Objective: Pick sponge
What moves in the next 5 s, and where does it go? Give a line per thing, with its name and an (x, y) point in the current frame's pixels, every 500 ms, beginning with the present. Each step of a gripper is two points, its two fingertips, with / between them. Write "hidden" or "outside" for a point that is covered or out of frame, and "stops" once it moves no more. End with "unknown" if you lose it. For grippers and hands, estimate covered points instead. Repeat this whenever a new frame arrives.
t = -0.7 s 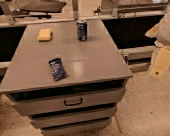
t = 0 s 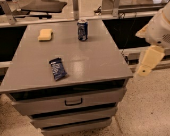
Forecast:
yellow sponge: (45, 35) (45, 35) (45, 35) (45, 35) (45, 35) (45, 35) (45, 35) (45, 35) (45, 35) (44, 34) (42, 31)
robot gripper: (138, 78)/(137, 68) (99, 71)/(99, 61) (61, 63)/(60, 55) (60, 62)/(60, 54) (57, 58)/(57, 50) (50, 50)/(51, 42) (45, 46)/(47, 38) (43, 44)/(44, 36) (40, 42)/(42, 33) (39, 41)/(41, 32) (37, 37)/(39, 30)

